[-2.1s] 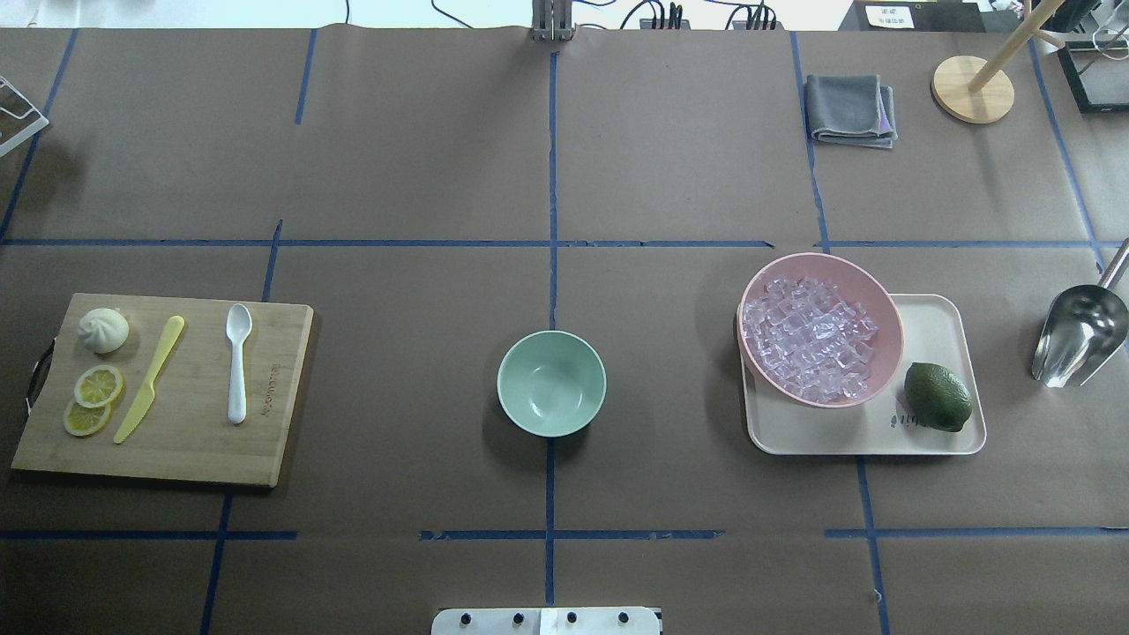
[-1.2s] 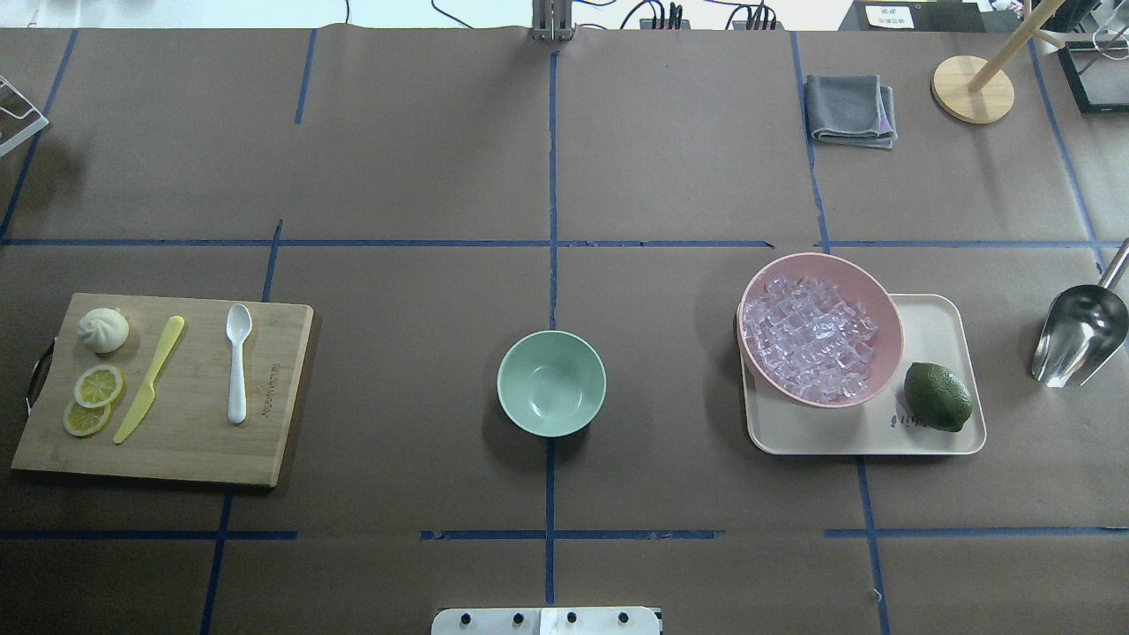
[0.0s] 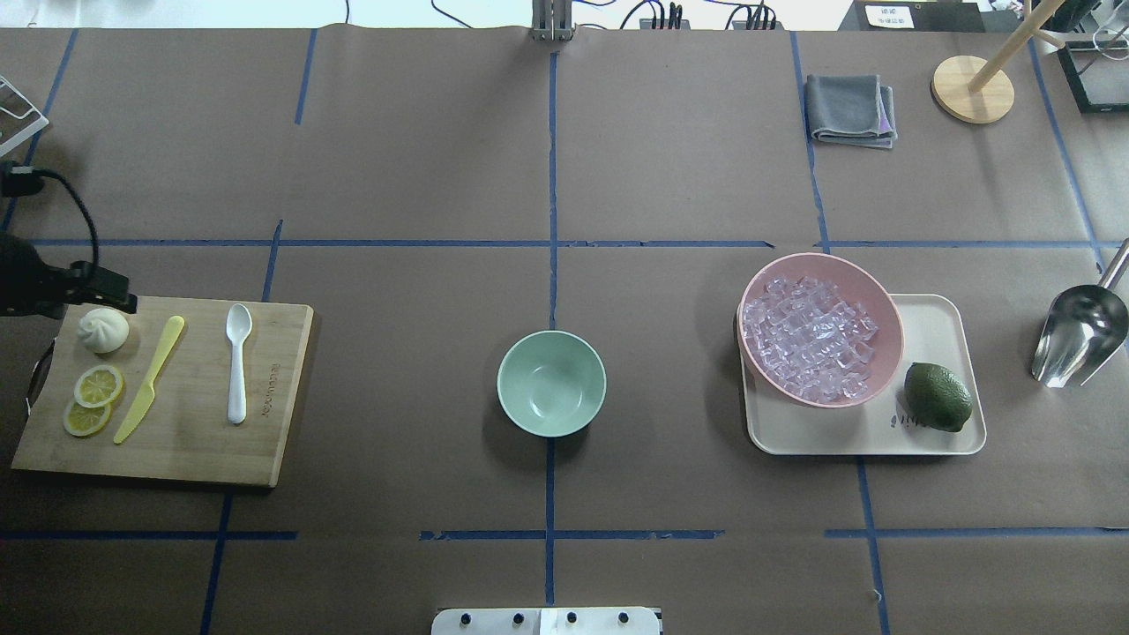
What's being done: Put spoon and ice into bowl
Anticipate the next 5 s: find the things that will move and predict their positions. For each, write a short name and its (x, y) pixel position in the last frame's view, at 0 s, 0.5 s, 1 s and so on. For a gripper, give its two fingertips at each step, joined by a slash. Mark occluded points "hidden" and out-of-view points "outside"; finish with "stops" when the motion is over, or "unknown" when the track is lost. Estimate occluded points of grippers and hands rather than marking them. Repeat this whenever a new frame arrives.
white plastic spoon: (238, 360) (238, 360) (240, 360) (241, 360) (243, 360) (260, 357) (311, 349) (365, 342) (463, 362) (516, 378) (531, 389)
robot's left gripper: (62, 311)/(131, 307) (187, 355)/(254, 349) (204, 362)/(268, 357) (218, 369)/(272, 365) (238, 371)/(262, 370) (245, 371)/(257, 370) (263, 359)/(275, 359) (363, 351)/(373, 357) (461, 376)/(470, 385) (515, 380)/(524, 389) (514, 394)/(536, 415)

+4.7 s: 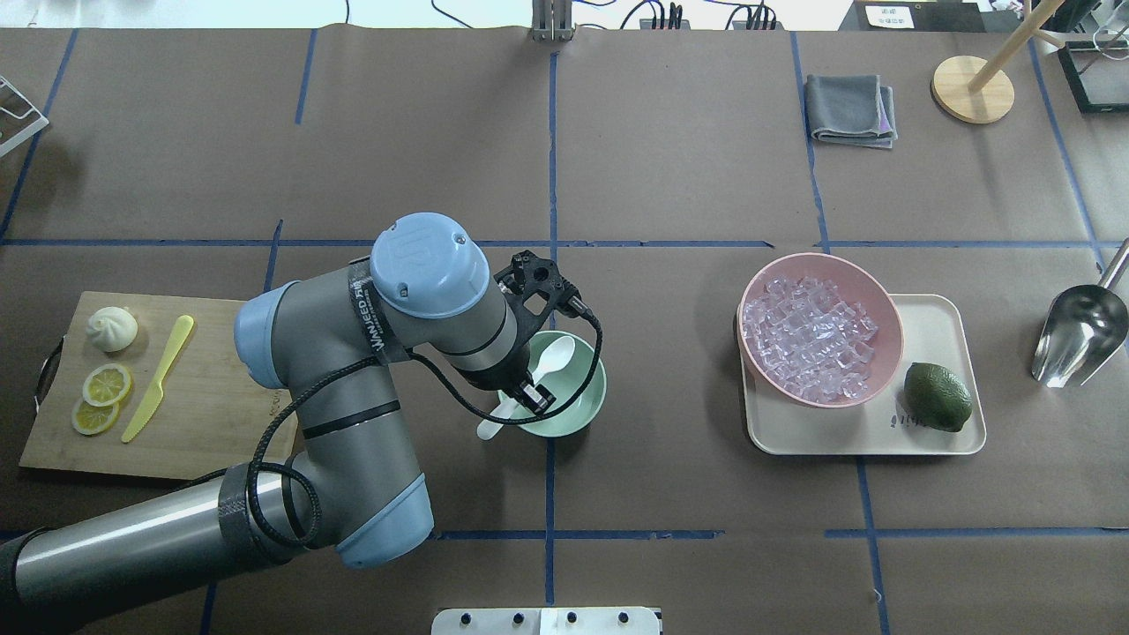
robot's left gripper: (518, 389)/(529, 400) (503, 387)/(540, 421) (407, 328)/(462, 367) (227, 266)/(293, 292) (6, 222)/(78, 243) outside outside outside outside outside outside
robot's right gripper: outside outside outside outside outside outside (1127, 244)/outside (987, 268)/(1052, 254) (873, 305)/(941, 285) (816, 322)/(881, 301) (800, 334)/(860, 314)

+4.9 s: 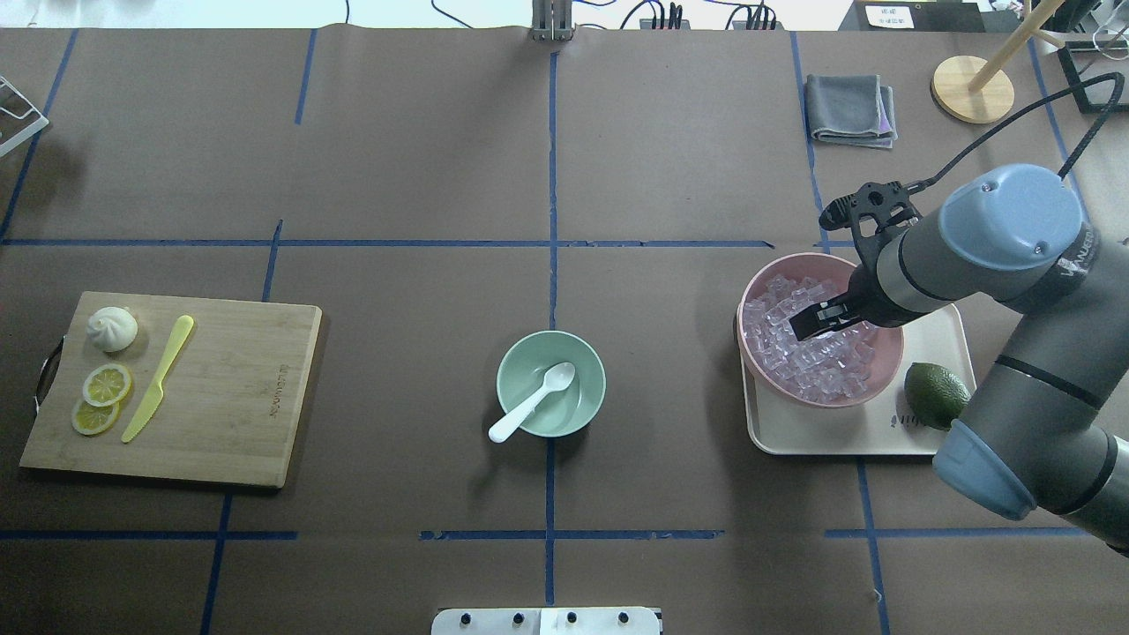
clear ice cube: (808, 332) (808, 332) (808, 332) (808, 332) (802, 327) (758, 315) hidden hidden hidden hidden (545, 370)
robot's right gripper: (802, 332)/(863, 312) (801, 337)/(855, 319) (799, 334)/(844, 319) (803, 334)/(842, 321) (812, 330)/(829, 325) (765, 317)/(783, 314) (647, 320)/(666, 321) (544, 357)/(563, 361) (537, 383)/(554, 387) (522, 374)/(568, 385) (533, 303)/(604, 319)

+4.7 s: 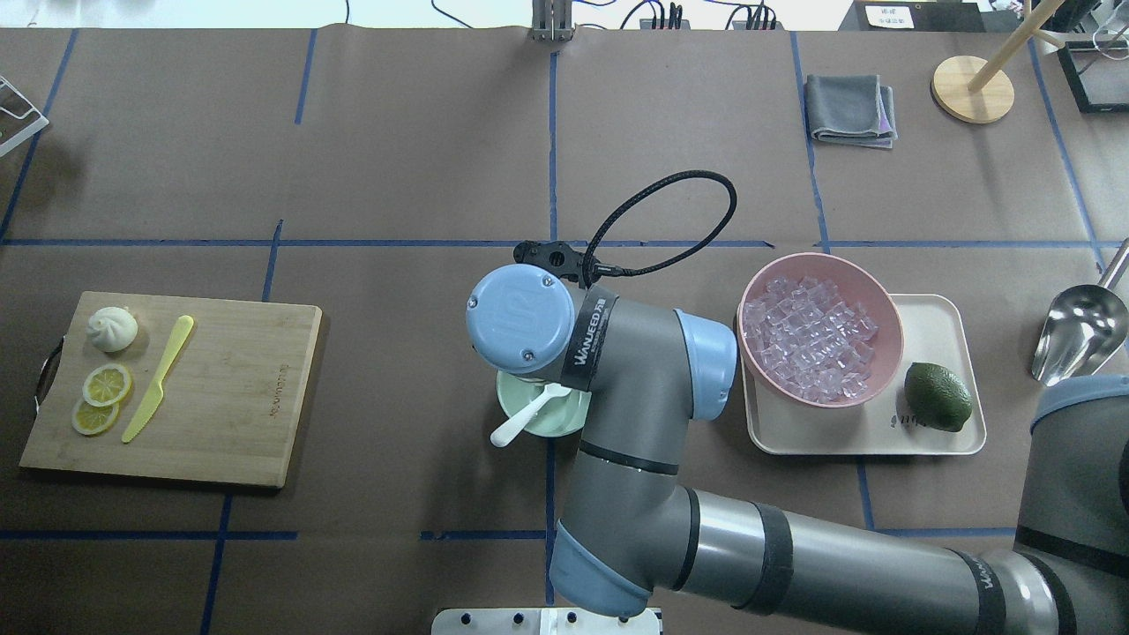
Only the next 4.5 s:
robot's right gripper: (516, 352)/(578, 367) (568, 249)/(642, 262) (754, 150)/(830, 148) (985, 138)/(1056, 117) outside outside outside outside stops

